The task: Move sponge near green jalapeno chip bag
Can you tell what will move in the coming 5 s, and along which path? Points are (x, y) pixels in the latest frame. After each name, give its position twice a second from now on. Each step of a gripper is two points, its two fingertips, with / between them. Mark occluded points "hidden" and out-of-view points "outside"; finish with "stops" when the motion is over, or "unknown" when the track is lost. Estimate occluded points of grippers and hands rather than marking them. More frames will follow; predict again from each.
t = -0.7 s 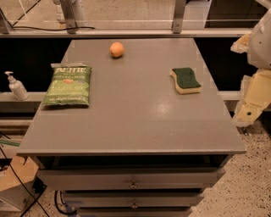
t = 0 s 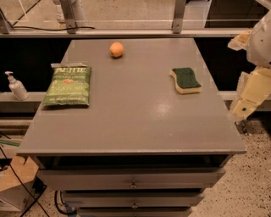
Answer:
green and yellow sponge: (185, 81) (185, 81) (185, 81) (185, 81) (185, 81) (185, 81) (185, 80) (185, 78) (177, 65) (167, 56) (156, 61)
robot gripper: (232, 118)/(229, 45) (222, 112)/(224, 45) (212, 106)/(219, 45) (195, 98)/(207, 47) (188, 95)/(204, 53) (183, 95)/(200, 60) (180, 95)/(193, 67) (179, 92)/(186, 74) (173, 80)/(178, 63) (164, 72)/(169, 53) (155, 77)/(159, 58)

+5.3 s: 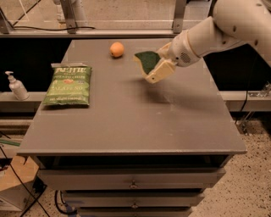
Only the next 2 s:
green and yellow sponge: (149, 64) (124, 74) (105, 75) (105, 77) (104, 82)
robot gripper: (148, 81)/(152, 61) (125, 89)/(128, 69) (107, 92)/(109, 71) (106, 93)/(109, 70) (104, 96)/(108, 68)

